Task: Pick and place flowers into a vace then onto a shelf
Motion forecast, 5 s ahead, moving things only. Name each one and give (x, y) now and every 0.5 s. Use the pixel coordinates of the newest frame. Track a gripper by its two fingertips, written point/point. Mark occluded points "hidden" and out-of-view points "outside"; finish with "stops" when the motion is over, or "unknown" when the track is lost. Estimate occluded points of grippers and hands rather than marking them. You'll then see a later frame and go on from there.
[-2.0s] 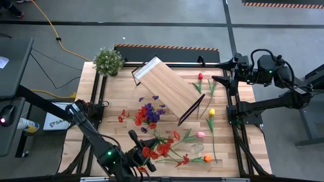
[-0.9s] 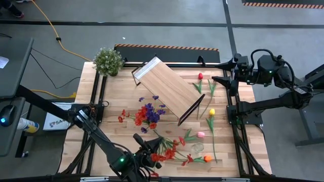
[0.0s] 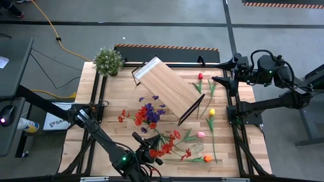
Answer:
red flower bunch: (168, 146) (167, 140) (165, 138) (163, 136) (163, 135) (163, 135) (163, 136) (163, 136) (161, 136) (159, 135) (158, 134)
purple flower bunch: (152, 115) (152, 115) (152, 114) (152, 115) (155, 118) (157, 120) (157, 120) (156, 119) (156, 119) stops
robot's left gripper: (162, 133)/(162, 134) (162, 129)/(163, 130) (161, 128)/(162, 129) (159, 128)/(160, 129) (160, 130)/(161, 131) (159, 130)/(160, 131) (158, 129)/(159, 130) (158, 130)/(159, 132) (157, 130)/(158, 132) (155, 129)/(158, 132) (153, 127)/(156, 132)

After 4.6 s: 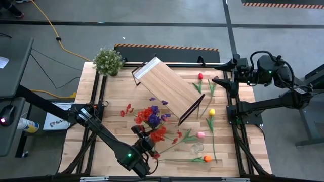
robot's left gripper: (155, 128)/(157, 132) (153, 128)/(156, 133) (151, 129)/(154, 134) (148, 135)/(151, 140) (142, 144)/(145, 149) (136, 149)/(139, 154) (135, 149)/(138, 153) (131, 143)/(134, 148) stops
robot's right gripper: (211, 80)/(213, 68) (211, 80)/(213, 68) (211, 79)/(213, 68) (211, 79)/(213, 68) (211, 79)/(213, 68) (212, 84)/(213, 73) (215, 78)/(220, 68) (214, 70)/(224, 65) (213, 69)/(223, 63) (212, 68)/(220, 63) (205, 75)/(212, 72)

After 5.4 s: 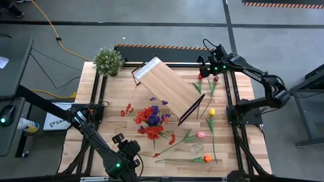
red tulip: (199, 90) (199, 90) (199, 90) (199, 90) (199, 90) (199, 90) (199, 90) (199, 90) (200, 89) (200, 89) (203, 80)
robot's right gripper: (200, 73)/(207, 71) (198, 76)/(206, 74) (197, 79)/(205, 78) (196, 80)/(203, 78) (195, 79)/(203, 78) (196, 79)/(203, 78) (195, 82)/(202, 80) (194, 85)/(202, 83) (196, 82)/(200, 81) (198, 81)/(199, 81) (199, 78)/(200, 78)

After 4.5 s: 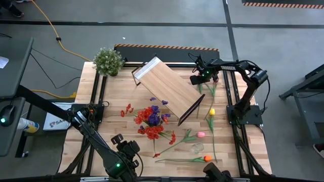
red tulip: (200, 89) (203, 80) (205, 71) (210, 61) (216, 53) (222, 48) (229, 50) (233, 61) (233, 72) (231, 79) (234, 85)
robot's right gripper: (198, 81)/(199, 81) (199, 78)/(200, 78) (201, 66)/(202, 66) (209, 54)/(209, 54) (216, 46)/(216, 46) (223, 40)/(223, 40) (231, 42)/(231, 42) (236, 54)/(236, 54) (234, 66)/(234, 66) (229, 74)/(229, 74) (233, 80)/(233, 80)

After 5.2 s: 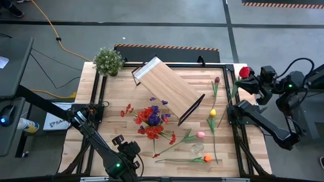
red tulip: (235, 87) (241, 91) (239, 89) (229, 83) (222, 82) (217, 91) (211, 101) (208, 110) (206, 120) (204, 126) (204, 127)
robot's right gripper: (235, 83)/(235, 83) (242, 86)/(241, 86) (238, 83)/(238, 83) (227, 77)/(227, 77) (219, 76)/(219, 76) (212, 84)/(212, 84) (207, 96)/(207, 96) (205, 107)/(205, 107) (203, 119)/(203, 119) (201, 124)/(201, 124) (203, 124)/(203, 124)

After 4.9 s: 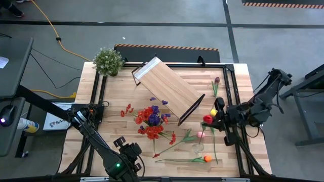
red tulip: (205, 127) (202, 130) (199, 133) (199, 133) (198, 136) (198, 138) (198, 138) (198, 139) (197, 139) (195, 136) (195, 136)
robot's right gripper: (202, 124)/(202, 124) (199, 128)/(199, 128) (195, 130)/(195, 130) (196, 130)/(196, 130) (194, 134)/(194, 133) (194, 137)/(194, 136) (195, 138)/(195, 137) (195, 139)/(195, 138) (194, 141)/(195, 137) (195, 141)/(195, 135) (200, 137)/(200, 131)

